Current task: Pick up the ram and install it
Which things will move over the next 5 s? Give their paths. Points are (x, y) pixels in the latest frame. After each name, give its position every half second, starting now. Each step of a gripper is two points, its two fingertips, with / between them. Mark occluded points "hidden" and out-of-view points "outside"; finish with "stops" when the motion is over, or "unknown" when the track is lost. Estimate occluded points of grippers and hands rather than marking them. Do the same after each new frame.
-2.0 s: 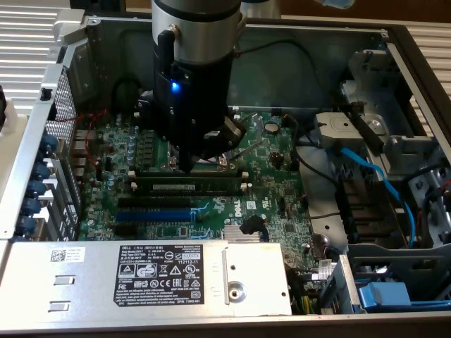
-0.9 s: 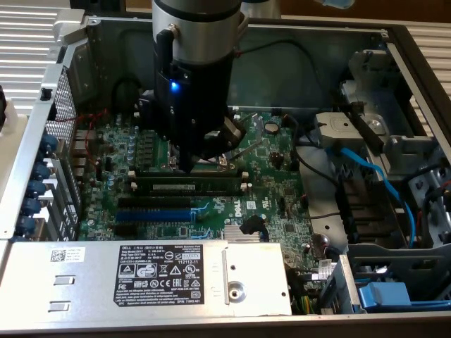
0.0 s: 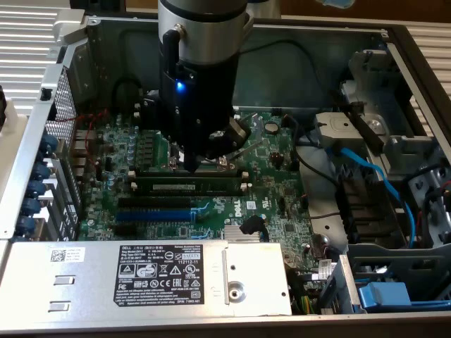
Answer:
gripper: (194, 167)/(193, 167) (200, 166)/(200, 166) (206, 166)/(205, 166) (206, 166)/(206, 166) (208, 166)/(207, 166) (212, 167)/(211, 166) (213, 167)/(212, 166) (213, 167)/(212, 166) (215, 172)/(214, 172) (219, 173)/(218, 173) (222, 172)/(221, 172)

